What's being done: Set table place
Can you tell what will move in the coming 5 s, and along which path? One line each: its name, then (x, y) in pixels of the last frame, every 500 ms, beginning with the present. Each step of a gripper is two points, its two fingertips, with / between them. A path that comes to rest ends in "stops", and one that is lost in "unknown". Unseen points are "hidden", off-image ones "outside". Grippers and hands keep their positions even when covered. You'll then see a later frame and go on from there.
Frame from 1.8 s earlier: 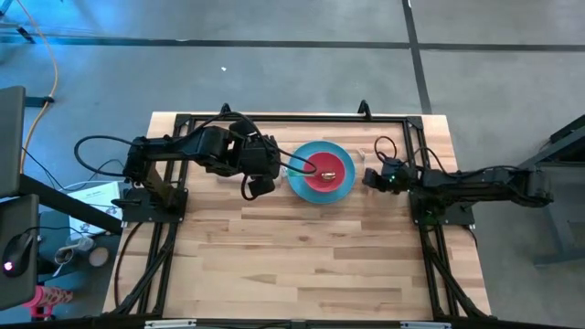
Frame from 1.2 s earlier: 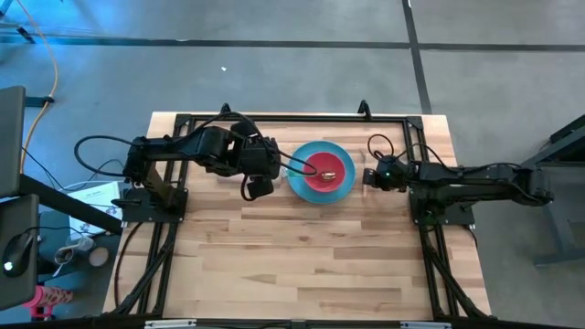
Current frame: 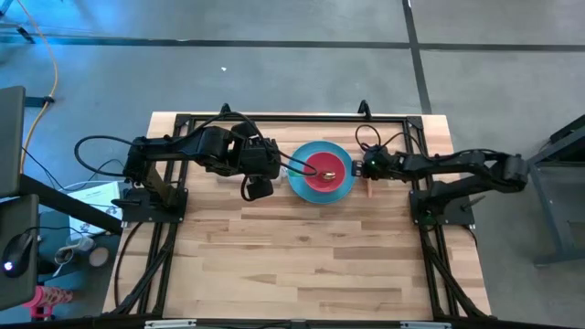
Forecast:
robot's right gripper: (360, 171)/(360, 171) (364, 157)/(364, 157) (365, 160)/(365, 160) (367, 158)/(367, 158) (372, 157)/(372, 157) (376, 165)/(376, 165) (374, 170)/(374, 170) (358, 161)/(358, 161) (354, 160)/(354, 160) (364, 154)/(364, 154) (383, 184)/(383, 184)

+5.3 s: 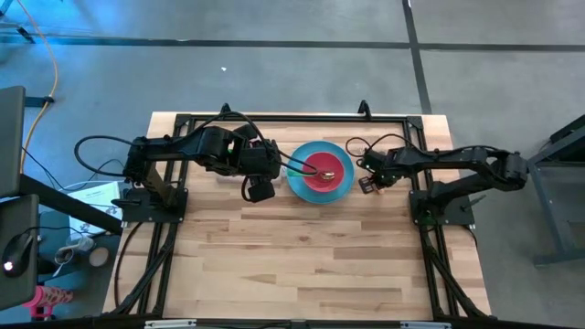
robot's left gripper: (266, 158)/(270, 170) (266, 158)/(270, 170) (266, 158)/(270, 170) (266, 157)/(270, 170) (266, 157)/(270, 169) (265, 157)/(269, 169) (265, 155)/(268, 166) (260, 175)/(260, 175) (240, 175)/(240, 175) (235, 172)/(235, 172) (235, 173)/(235, 173)
robot's right gripper: (377, 184)/(377, 184) (378, 186)/(378, 186) (372, 186)/(372, 186) (371, 179)/(371, 179) (374, 182)/(374, 182) (373, 185)/(373, 185) (361, 159)/(361, 159) (388, 144)/(388, 144) (386, 158)/(386, 158) (373, 165)/(373, 165) (371, 166)/(371, 166)

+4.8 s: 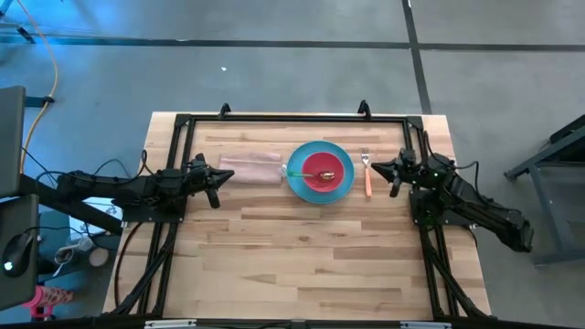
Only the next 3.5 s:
robot's right gripper: (371, 165)/(371, 165) (371, 166)/(371, 166) (368, 185)/(368, 185) stops

